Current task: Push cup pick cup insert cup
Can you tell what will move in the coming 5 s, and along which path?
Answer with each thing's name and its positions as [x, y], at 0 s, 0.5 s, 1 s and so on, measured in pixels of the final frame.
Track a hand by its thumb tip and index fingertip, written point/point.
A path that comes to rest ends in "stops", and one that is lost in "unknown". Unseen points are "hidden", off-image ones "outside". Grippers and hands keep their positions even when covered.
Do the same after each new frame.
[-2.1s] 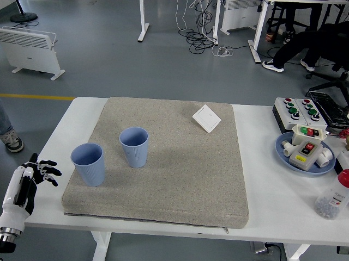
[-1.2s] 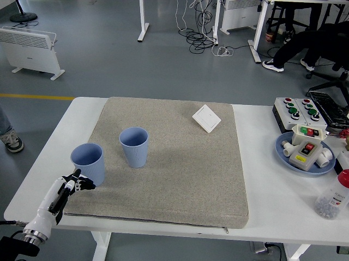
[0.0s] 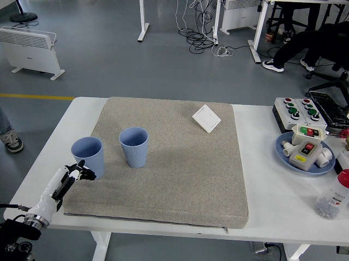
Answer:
blue ribbed cup: [89, 157] [91, 152] [93, 146] [95, 142] [95, 140] [97, 138] [98, 135] stops
black and white robot hand: [83, 160]/[94, 173] [86, 154]/[97, 167] [92, 146]/[100, 158] [95, 141]/[103, 154] [96, 140]/[103, 153] [99, 139]/[106, 152] [104, 137]/[109, 150] [104, 135]/[109, 148] [92, 117]/[99, 130] [143, 113]/[137, 99] [140, 154]/[146, 115]

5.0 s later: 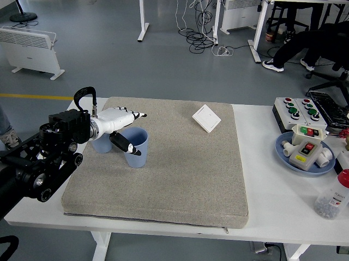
blue ribbed cup: [135, 146] [135, 146] [135, 146] [137, 145] [124, 116] [101, 97] [93, 100] [93, 106] [95, 116] [98, 128] [98, 128]
black and white robot hand: [140, 154]/[146, 115] [134, 157]/[146, 126] [135, 157]/[148, 130] [138, 155]/[150, 127] [126, 127]/[137, 98] [103, 108]/[113, 78] [95, 110]/[104, 81] [95, 115]/[103, 87] [97, 120]/[103, 91] [100, 124]/[104, 94] [105, 114]/[106, 75]

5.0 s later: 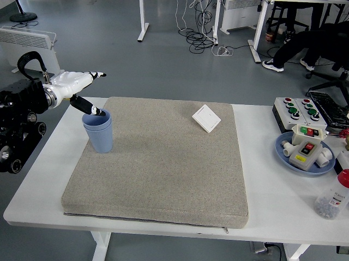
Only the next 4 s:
black and white robot hand: [105, 114]/[106, 75] [73, 60]/[67, 58] [29, 98]/[45, 101] [25, 120]/[44, 118] [28, 127]/[45, 124] [30, 135]/[46, 131] [32, 136]/[47, 132] [32, 137]/[48, 134] [33, 139]/[48, 136]

